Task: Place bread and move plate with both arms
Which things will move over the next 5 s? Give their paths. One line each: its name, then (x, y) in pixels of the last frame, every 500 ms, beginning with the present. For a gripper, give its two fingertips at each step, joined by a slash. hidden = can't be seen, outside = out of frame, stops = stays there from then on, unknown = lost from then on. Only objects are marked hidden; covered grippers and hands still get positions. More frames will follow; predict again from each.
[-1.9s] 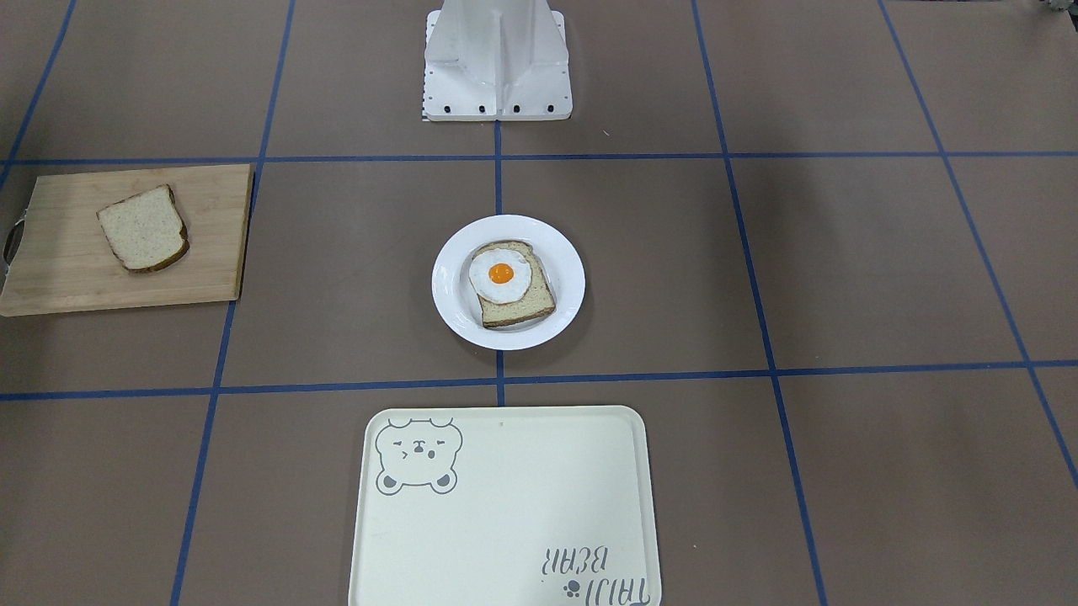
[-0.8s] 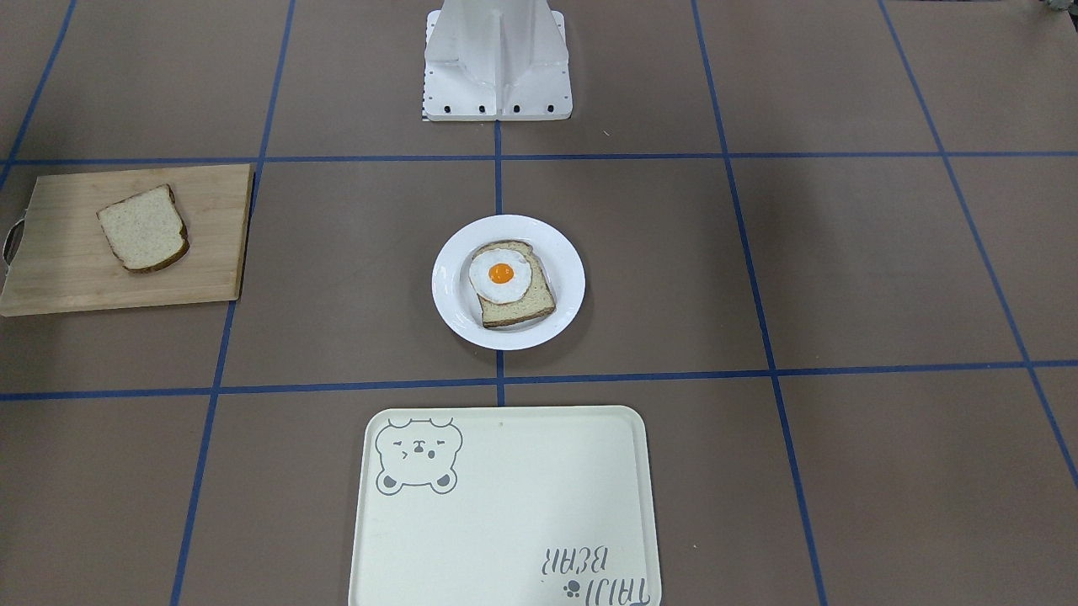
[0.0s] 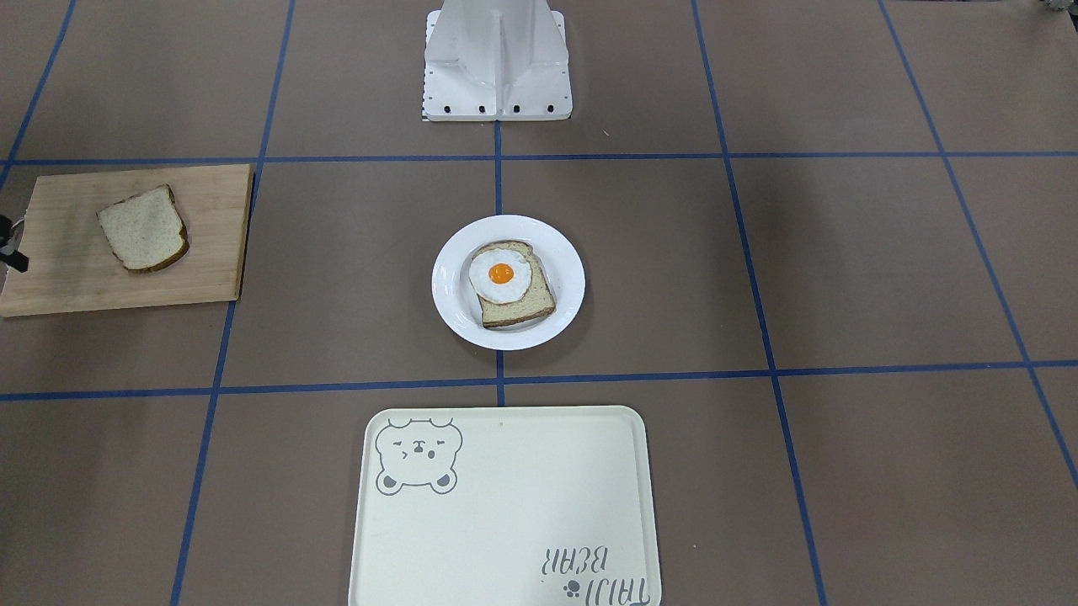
robot's right gripper: (23, 272)/outside (97, 239)/(40, 269) (98, 213)/(60, 237) (122, 227)/(93, 246) (124, 239)/(105, 252) (123, 235)/(106, 247) (121, 237)/(103, 248) (121, 236)/(104, 248) (123, 235)/(107, 246) (122, 234)/(107, 244) (115, 235)/(114, 236)

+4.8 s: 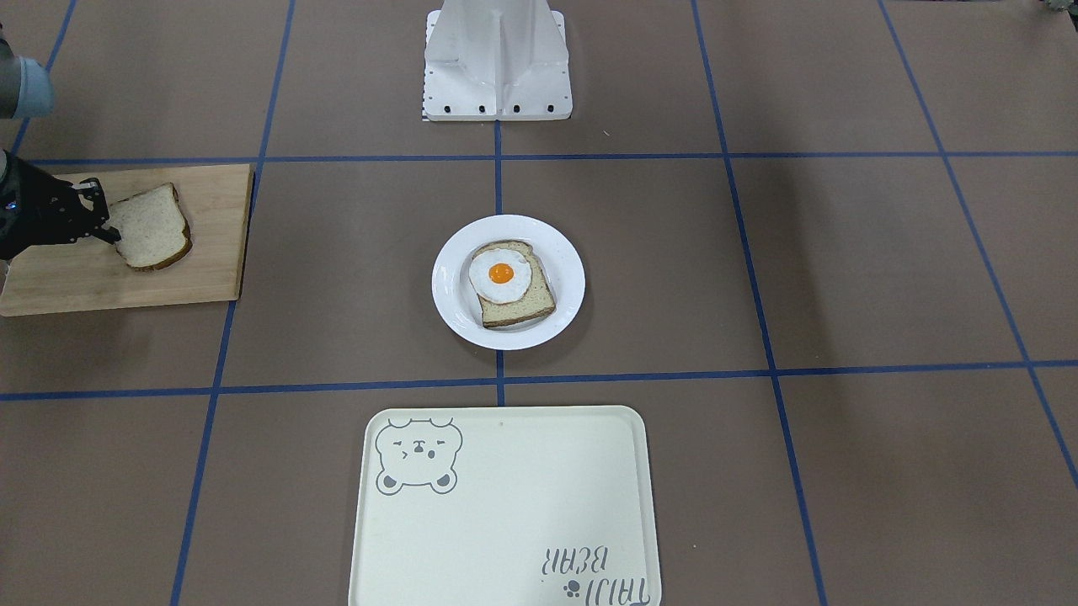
plain bread slice: (148, 227) (149, 222) (146, 216) (134, 209) (137, 211) (215, 247) (370, 246) (500, 247) (509, 264) stops
robot's right gripper: (121, 235)/(110, 242) (112, 231)/(111, 232) (116, 220)/(115, 220) (89, 193)/(88, 194) (91, 199)/(91, 200) (174, 238)/(173, 239) (383, 241)/(381, 242) (473, 238)/(472, 239) (479, 257)/(478, 258) (490, 250)/(489, 251) (480, 257)/(479, 257)

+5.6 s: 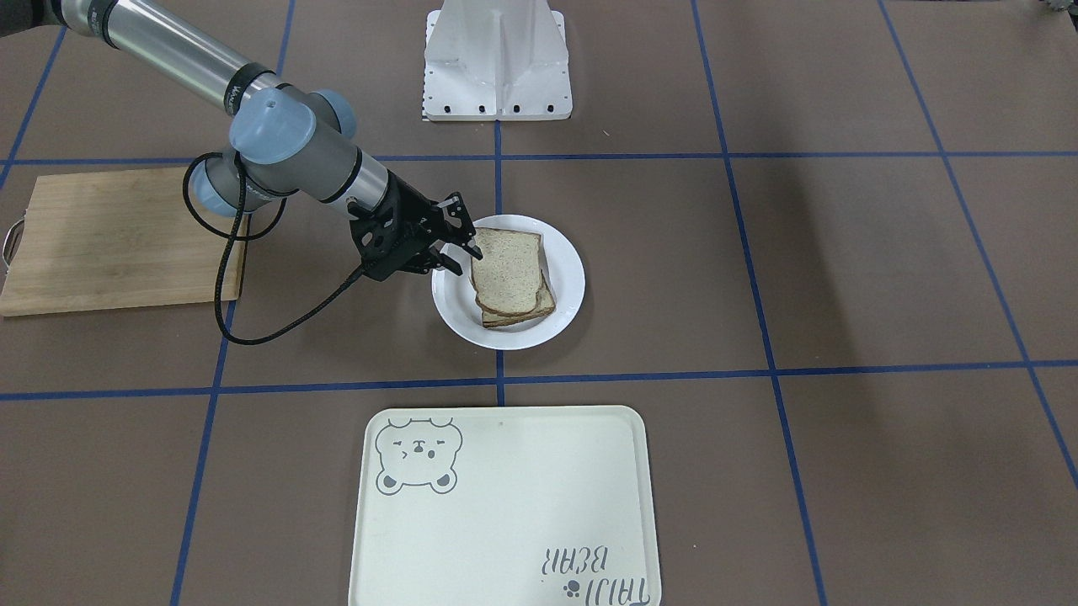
robot's left gripper: outside outside outside/(1041, 310) (873, 318)/(833, 304) (663, 286)/(626, 270) (607, 259)/(575, 244) (584, 256)/(563, 247) (576, 259)/(556, 252) (574, 261)/(556, 254) (567, 270)/(551, 264) (557, 269)/(554, 268)
robot's right gripper: (479, 262)/(468, 270) (437, 291)/(381, 315) (241, 362)/(162, 383) outside outside outside outside outside outside stops

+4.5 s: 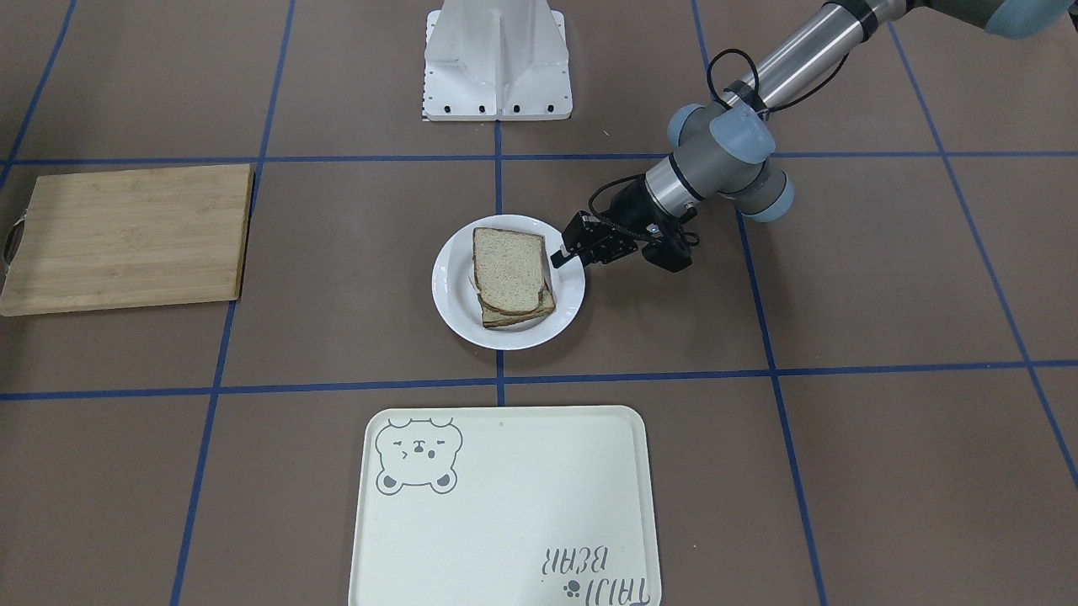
plain bread slice: (509, 271) (503, 267) (497, 263) (492, 259) (490, 278) (501, 360) (514, 450) (520, 499) stops
white plate with egg toast: (509, 283) (504, 279) (499, 275) (494, 271) (492, 291) (507, 374) (523, 463) (531, 513) stops
robot's left gripper: (567, 270)/(551, 264) (557, 269)/(554, 268) (554, 263)/(552, 262) (548, 250)/(547, 249) (548, 258)/(546, 257) (554, 328)/(553, 328) (556, 419)/(554, 419) (555, 445)/(554, 446) (555, 408)/(536, 419) (595, 335)/(557, 332) (720, 336)/(658, 322)

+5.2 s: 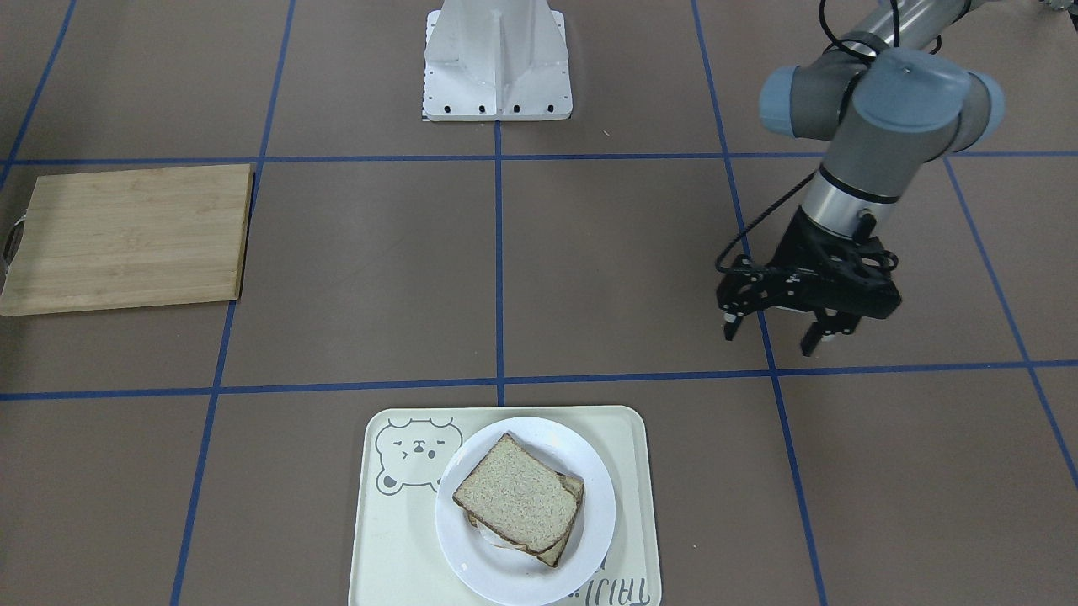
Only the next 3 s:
robot's left gripper: (799, 351)/(729, 336) outside/(1019, 342) outside outside outside stops

